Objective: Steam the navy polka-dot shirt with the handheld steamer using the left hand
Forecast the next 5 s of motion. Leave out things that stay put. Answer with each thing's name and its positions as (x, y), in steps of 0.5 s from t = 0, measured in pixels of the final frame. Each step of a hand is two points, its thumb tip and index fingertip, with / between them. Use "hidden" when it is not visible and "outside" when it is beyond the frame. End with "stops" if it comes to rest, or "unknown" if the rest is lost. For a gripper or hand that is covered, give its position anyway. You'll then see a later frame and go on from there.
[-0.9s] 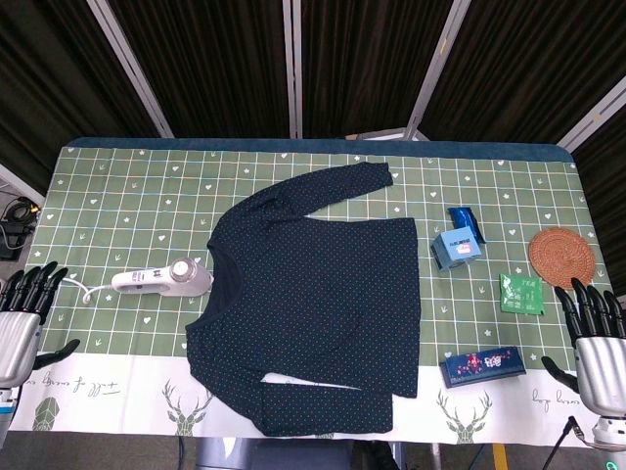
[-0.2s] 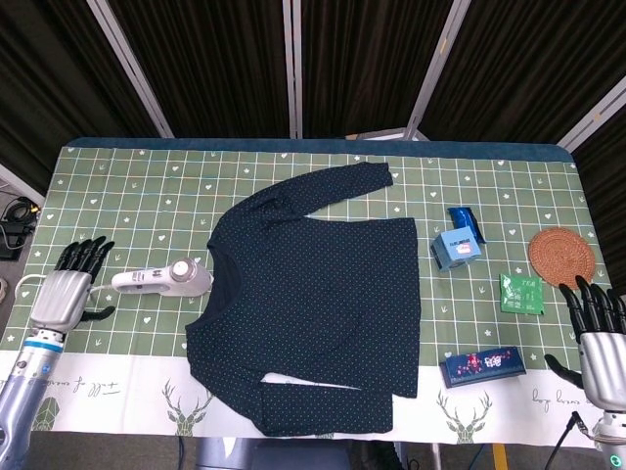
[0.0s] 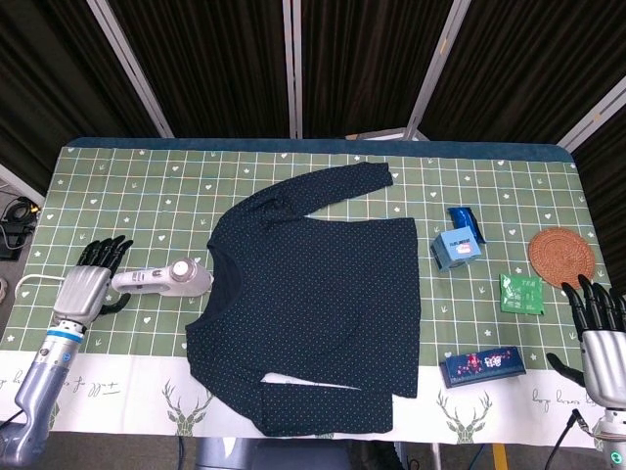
white handheld steamer: (165, 279) (165, 279) (165, 279) (196, 277) (244, 277) (280, 287) (289, 304) (295, 317) (278, 307) (253, 298) (266, 307)
left robot hand: (129, 294)/(132, 241) (150, 287)/(156, 238) (154, 284)/(160, 260) (182, 283)/(191, 260) (229, 282)/(240, 260) (268, 289)/(281, 268) (276, 304)/(290, 285) (282, 317)/(297, 297) (266, 308)/(281, 289) (241, 299)/(255, 278) (254, 308)/(268, 289)
right robot hand: (548, 354)/(563, 284) (548, 352)/(563, 282) (549, 352)/(563, 281) (549, 351)/(564, 280) (552, 349)/(568, 279) (558, 348)/(578, 278) stops

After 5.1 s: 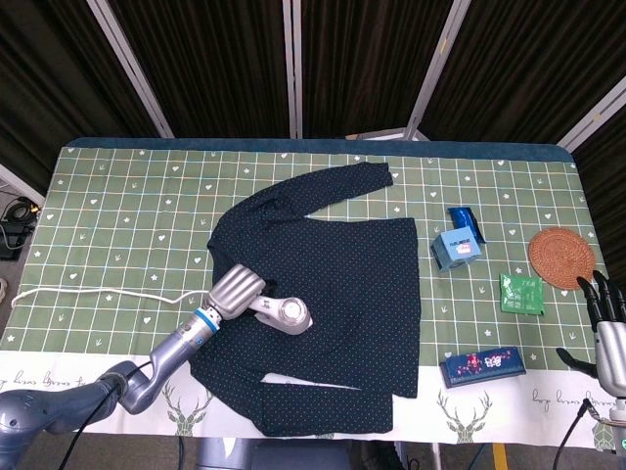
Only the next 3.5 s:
white handheld steamer: (271, 310) (298, 331) (288, 328) (257, 311) (224, 293) (189, 274) (182, 279) (182, 279)
left robot hand: (258, 311)/(273, 292) (284, 331)/(301, 313) (275, 328)/(292, 310) (244, 311)/(260, 291) (212, 296)/(226, 274) (179, 280)/(189, 258) (170, 291)/(187, 230) (127, 292)/(129, 223)
right robot hand: (558, 349)/(578, 277) (560, 350)/(582, 278) (560, 350)/(582, 278) (558, 350)/(578, 278) (555, 350)/(575, 279) (553, 351)/(572, 280) (551, 352)/(568, 281) (549, 354)/(566, 283)

